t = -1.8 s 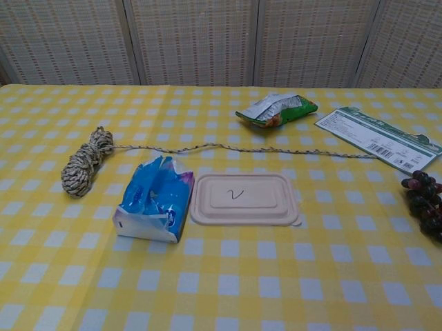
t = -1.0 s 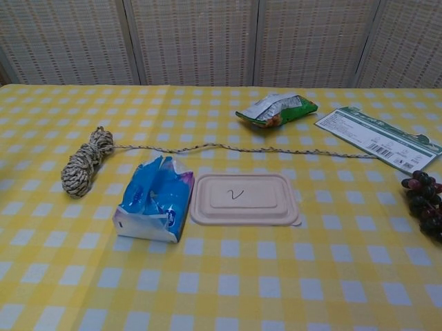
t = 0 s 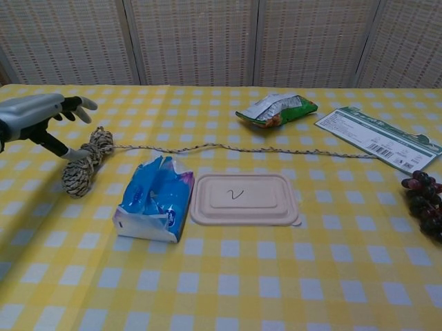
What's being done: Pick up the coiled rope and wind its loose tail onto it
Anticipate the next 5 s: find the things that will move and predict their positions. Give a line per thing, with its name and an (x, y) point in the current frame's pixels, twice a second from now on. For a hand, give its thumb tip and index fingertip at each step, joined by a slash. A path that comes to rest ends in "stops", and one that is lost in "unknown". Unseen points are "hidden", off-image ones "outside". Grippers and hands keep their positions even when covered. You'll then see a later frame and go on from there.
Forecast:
coiled speckled rope: (90, 161) (90, 161) (85, 153) (85, 151) (85, 151) (84, 149) (84, 110) (82, 71) (77, 51) (72, 52) (68, 50)
left robot hand: (88, 153)/(96, 108) (97, 165)/(95, 123) (66, 161)/(73, 113) (72, 159)/(81, 130) (77, 162)/(78, 139) (80, 160)/(76, 141) (81, 122)/(73, 101) (80, 85)/(68, 61) (75, 66)/(60, 39) (70, 67)/(56, 41) (67, 65)/(52, 39)
right robot hand: outside outside outside outside outside outside outside outside (363, 113)/(343, 101) (308, 143)/(296, 135) (297, 153)/(289, 146)

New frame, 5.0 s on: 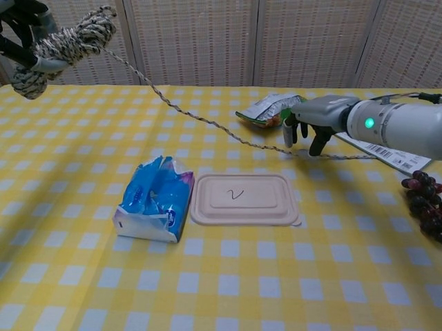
coiled speckled rope: (68, 50) (68, 48) (67, 49) (65, 49) (65, 50) (82, 55) (118, 57) (160, 74) (200, 68) (193, 24) (157, 8)
green and white label card: (378, 139) (376, 139) (374, 139) (371, 139) (369, 139) (366, 138) (361, 138) stops
left robot hand: (67, 65)/(52, 39) (66, 63)/(51, 37) (68, 63)/(51, 37) (65, 63)/(48, 37) (64, 65)/(49, 39) (80, 68)/(67, 42) (115, 68)/(104, 43) (154, 88)/(146, 62) (194, 86)/(182, 59) (202, 33)/(186, 6) (167, 9)/(154, 2)
right robot hand: (297, 153)/(289, 146) (291, 157)/(289, 152) (291, 159)/(289, 153) (289, 159)/(288, 153) (288, 149)/(288, 143) (282, 106)/(281, 101) (254, 30)/(253, 23) (200, 0)/(195, 0) outside outside (258, 40)/(257, 33)

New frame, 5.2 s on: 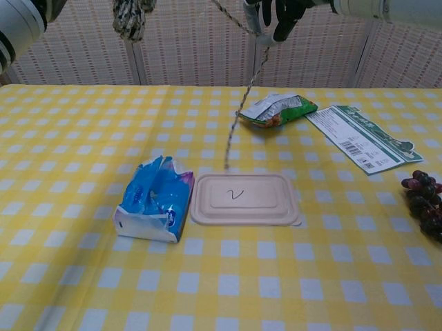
coiled speckled rope: (143, 2) (120, 6) (108, 12) (136, 40) (155, 65) (166, 58) (145, 20) (125, 7) (104, 3) (99, 6) (90, 15)
left robot hand: (153, 0)/(142, 0) (130, 0)/(119, 0) (124, 10)/(110, 0) (137, 53)/(124, 26) (149, 81)/(141, 51) (159, 77)/(149, 47) (155, 23)/(140, 6) (133, 3)/(120, 0) (114, 0)/(102, 0) (110, 0)/(99, 0) (105, 16)/(91, 0)
right robot hand: (258, 40)/(257, 33) (252, 70)/(250, 63) (220, 83)/(218, 77) (180, 46)/(178, 40) (180, 24)/(179, 17) (209, 18)/(208, 11) (217, 35)/(217, 29) (219, 59)/(219, 54) (223, 82)/(222, 76) (233, 74)/(198, 37) (305, 57)/(262, 0)

